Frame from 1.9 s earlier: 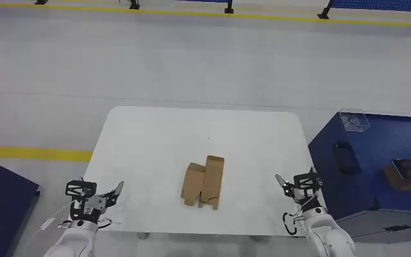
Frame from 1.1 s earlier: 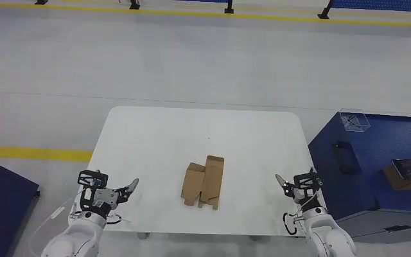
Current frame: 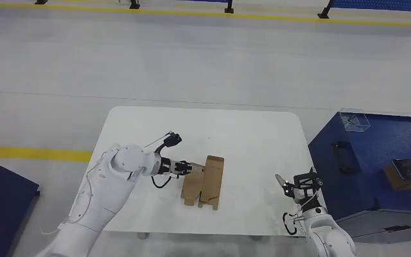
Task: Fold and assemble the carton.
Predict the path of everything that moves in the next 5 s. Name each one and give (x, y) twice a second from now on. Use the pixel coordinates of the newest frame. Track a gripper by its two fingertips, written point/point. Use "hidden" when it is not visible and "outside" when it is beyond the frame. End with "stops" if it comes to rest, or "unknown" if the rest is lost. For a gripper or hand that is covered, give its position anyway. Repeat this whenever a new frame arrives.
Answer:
brown cardboard carton: (204, 182) (204, 182) (212, 182) (217, 182) (218, 182) (218, 182) (218, 182) (219, 182) (220, 181) (226, 176) (227, 175)
robot's left gripper: (181, 172)/(203, 170) (182, 184)/(204, 178) (192, 183)/(204, 176) (200, 176)/(200, 176) (189, 180)/(205, 171) (193, 184)/(209, 173) (201, 188)/(207, 184) (202, 186)/(205, 183) (205, 184)/(205, 184) (212, 177)/(212, 177) (212, 178)/(212, 178)
robot's right gripper: (274, 177)/(311, 170) (274, 177)/(311, 170) (274, 177)/(311, 170) (274, 177)/(311, 170) (274, 177)/(312, 170) (274, 177)/(311, 170) (274, 177)/(311, 170) (274, 177)/(312, 170) (274, 177)/(312, 170) (274, 176)/(293, 170) (271, 178)/(281, 175)

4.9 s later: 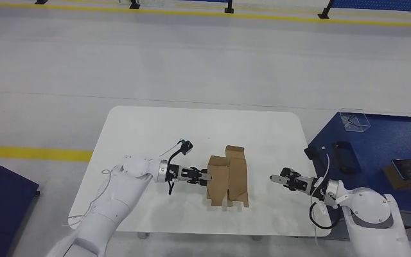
brown cardboard carton: (228, 177) (223, 164) (216, 178) (218, 181) (222, 177) (222, 168) (217, 172) (212, 176) (211, 173) (241, 123) (318, 93)
robot's left gripper: (212, 178)/(212, 178) (203, 168)/(203, 167) (194, 182)/(194, 182) (192, 183)/(191, 182) (173, 175)/(161, 160) stops
robot's right gripper: (271, 178)/(281, 175) (267, 169)/(263, 180) (236, 170)/(231, 184) (228, 179)/(228, 179) (234, 177)/(234, 177) (241, 166)/(241, 166) (238, 187)/(238, 186) (242, 163)/(241, 164) (220, 192)/(220, 193) (243, 147)/(244, 148) (324, 108)/(323, 109)

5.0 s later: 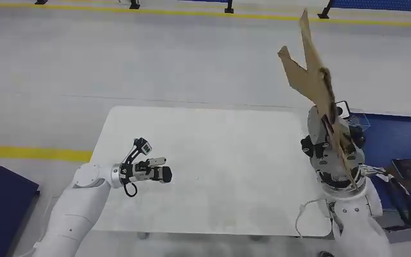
brown cardboard carton: (318, 93) (271, 146) (254, 165) (297, 151) (272, 159) (221, 180) (227, 182) (274, 182) (270, 178) (249, 173) (229, 168)
robot's right gripper: (324, 108)/(323, 109) (277, 187)/(277, 186) (272, 179)/(271, 178) (327, 168)/(326, 167) (276, 168)/(276, 166) (237, 185)/(237, 185) (239, 194)/(239, 194) (284, 176)/(285, 175) (265, 165)/(265, 164) (258, 169)/(257, 168) (249, 173)/(248, 173)

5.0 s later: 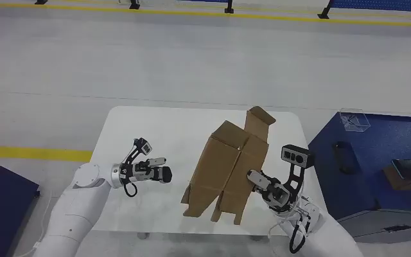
brown cardboard carton: (229, 168) (236, 149) (237, 142) (261, 133) (303, 104) (255, 149) (216, 169) (215, 169) (212, 169) (209, 172) (209, 174)
robot's left gripper: (173, 175)/(164, 159) (173, 175)/(164, 159) (173, 175)/(164, 159) (173, 175)/(164, 159) (173, 175)/(164, 159) (173, 175)/(164, 159) (173, 175)/(164, 159) (173, 175)/(164, 159) (180, 171)/(169, 160) (197, 177)/(191, 170) (200, 173)/(199, 172)
robot's right gripper: (249, 173)/(248, 173) (288, 118)/(287, 118) (234, 166)/(234, 167) (246, 155)/(246, 156) (343, 102)/(341, 102) (262, 163)/(261, 162) (227, 172)/(227, 172) (227, 172)/(227, 172) (225, 171)/(225, 171) (220, 171)/(220, 171) (226, 168)/(224, 171)

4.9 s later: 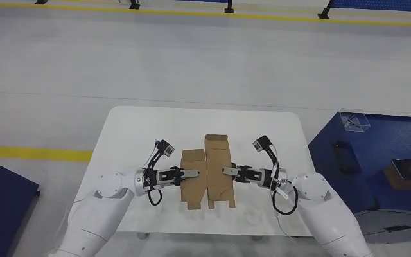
brown cardboard carton: (208, 173) (213, 178) (217, 183) (222, 178) (225, 174) (228, 173) (230, 171) (231, 171) (230, 172) (234, 166) (241, 154)
robot's left gripper: (200, 173)/(200, 173) (206, 183)/(206, 183) (210, 185)/(210, 185) (210, 184)/(210, 182) (196, 169)/(196, 172) (209, 168)/(225, 202) (225, 181)/(238, 222) (230, 181)/(243, 219) (230, 181)/(243, 218) (216, 170)/(231, 213) (194, 153)/(225, 197)
robot's right gripper: (222, 170)/(222, 171) (253, 140)/(236, 167) (237, 149)/(229, 165) (237, 150)/(237, 150) (240, 145)/(239, 146) (236, 146)/(235, 146) (231, 147)/(231, 147) (223, 156)/(223, 156) (223, 157)/(222, 157) (235, 139)/(235, 140) (234, 135)/(234, 135)

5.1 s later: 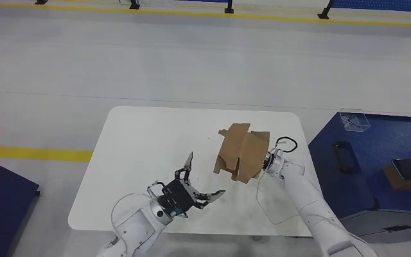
brown cardboard carton: (242, 152) (236, 153) (238, 152) (238, 155) (236, 157) (233, 159) (229, 159) (223, 163) (218, 169) (220, 175) (223, 182)
robot's left gripper: (194, 152)/(225, 194) (202, 145)/(232, 181) (204, 146)/(233, 181) (205, 144)/(235, 177) (202, 141)/(234, 173) (203, 140)/(232, 168) (217, 151)/(217, 152) (211, 149)/(211, 150) (210, 155)/(210, 155) (212, 158)/(213, 158) (206, 159)/(206, 159)
robot's right gripper: (231, 137)/(231, 137) (226, 139)/(226, 139) (229, 138)/(229, 138) (229, 140)/(229, 140) (227, 142)/(227, 143) (223, 145)/(223, 145) (222, 146)/(221, 147) (264, 120)/(242, 145) (287, 122)/(252, 153) (284, 123)/(250, 154) (289, 129)/(253, 160)

